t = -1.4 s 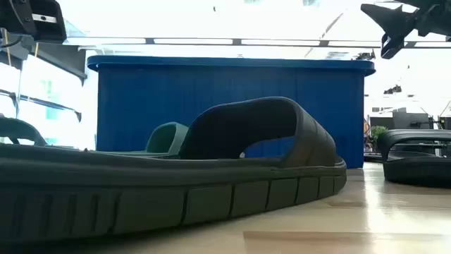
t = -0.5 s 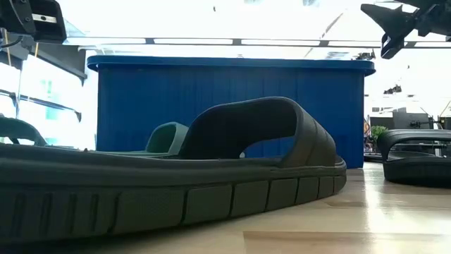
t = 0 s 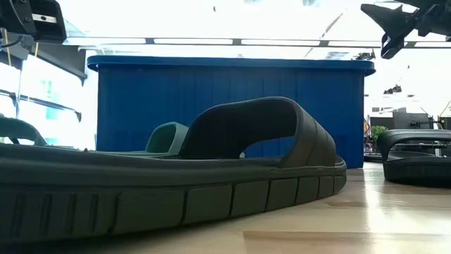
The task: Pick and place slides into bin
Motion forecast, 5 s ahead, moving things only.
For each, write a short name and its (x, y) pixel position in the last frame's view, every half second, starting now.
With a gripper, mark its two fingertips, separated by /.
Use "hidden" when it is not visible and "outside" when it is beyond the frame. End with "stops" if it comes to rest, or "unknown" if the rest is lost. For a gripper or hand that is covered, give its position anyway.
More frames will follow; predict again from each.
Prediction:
robot's left gripper: outside outside outside outside outside outside outside outside outside outside (82, 46)/(46, 32)
robot's right gripper: outside/(362, 5) outside/(362, 5) outside/(362, 5) outside/(362, 5) outside/(362, 5) outside/(362, 5) outside/(362, 5) outside/(362, 5) outside/(366, 0) outside outside

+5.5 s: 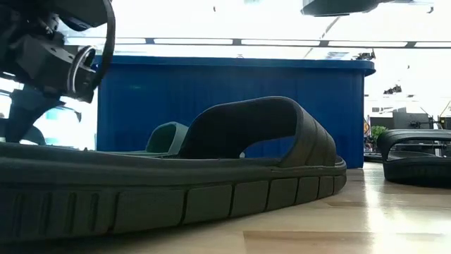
green slide sandal: (18, 145) (18, 145) (18, 145) (18, 138) (43, 97) (159, 17) (196, 11) (207, 54) hidden hidden hidden
robot's left gripper: (15, 145)/outside (32, 103)/outside (9, 120)/outside outside (36, 66)/(36, 66) outside outside (204, 65)/(204, 65) (198, 112)/(198, 112) (199, 124)/(200, 127) (207, 112)/(207, 117)

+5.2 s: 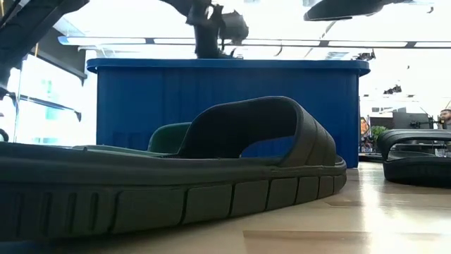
green slide sandal: (150, 150) (150, 150) (150, 150) (150, 150) (150, 150) (150, 150) (151, 149) (152, 148) (178, 84) (209, 4) hidden
robot's left gripper: (211, 93)/(210, 98) (212, 49)/(208, 54) (223, 17)/(213, 20) (155, 2)/(143, 4) (175, 37)/(164, 40) (192, 104)/(184, 115) (198, 120)/(193, 132) (199, 128)/(198, 130) (231, 57)/(231, 58) outside (182, 29)/(182, 29)
robot's right gripper: (308, 14)/(303, 17) (312, 22)/(307, 25) (355, 79)/(348, 84) (367, 82)/(359, 88) (354, 70)/(345, 77) (353, 68)/(343, 74) stops

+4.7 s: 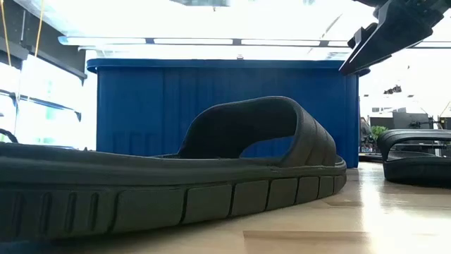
robot's left gripper: outside (167, 55)/(167, 55) (183, 96)/(183, 96) (171, 116)/(171, 117) (173, 114)/(172, 120) (189, 86)/(187, 92) (213, 41)/(212, 46) stops
robot's right gripper: (351, 65)/(342, 72) (351, 65)/(342, 71) (351, 65)/(342, 72) (350, 65)/(341, 71) (343, 66)/(335, 71) (341, 77)/(335, 79) (401, 131)/(384, 130) (426, 129)/(408, 125) (423, 157)/(410, 147) (431, 149)/(419, 140) (421, 143)/(412, 133)

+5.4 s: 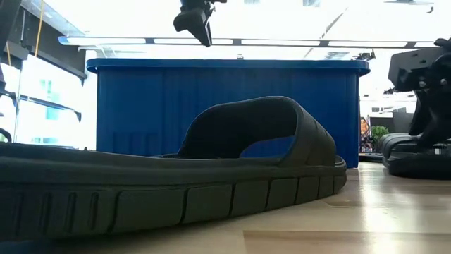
black slide sandal: (421, 157) (412, 126) (404, 96) (357, 46) (284, 6) (280, 19) hidden hidden hidden hidden hidden
robot's left gripper: (211, 42)/(210, 45) (212, 42)/(210, 45) (212, 42)/(210, 45) (212, 42)/(210, 45) (204, 34)/(203, 39) (200, 31)/(199, 35) (193, 35)/(191, 39) (194, 35)/(192, 39) (194, 36)/(193, 39) (196, 37)/(194, 40) (199, 39)/(197, 42)
robot's right gripper: (419, 146)/(413, 136) (423, 145)/(423, 144) (398, 86)/(398, 86) outside outside outside (300, 64)/(300, 64) (277, 96)/(277, 96) (284, 100)/(284, 100) (291, 116)/(290, 113) (288, 117)/(287, 108)

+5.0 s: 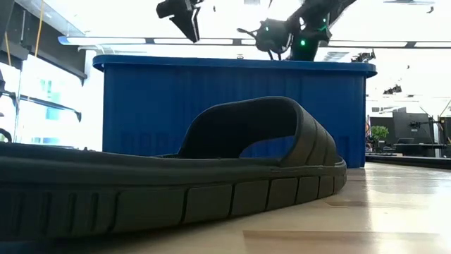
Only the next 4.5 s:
black slide sandal: (169, 176) (169, 176) (169, 176) (169, 176) (169, 176) (169, 176) (181, 174) (197, 160) (205, 112) (220, 46)
robot's left gripper: (199, 39)/(197, 42) (198, 15)/(191, 14) outside outside (190, 15)/(184, 21) (206, 5)/(204, 7) (208, 4)/(205, 5) (208, 3)/(205, 5) (208, 3)/(205, 5) outside
robot's right gripper: (288, 117)/(287, 108) (275, 70)/(274, 62) (295, 33)/(285, 34) (348, 83)/(327, 72) (339, 110)/(310, 90) (331, 148)/(298, 122) (298, 139)/(274, 112) (321, 122)/(289, 95) (314, 82)/(308, 78) (270, 14)/(270, 14)

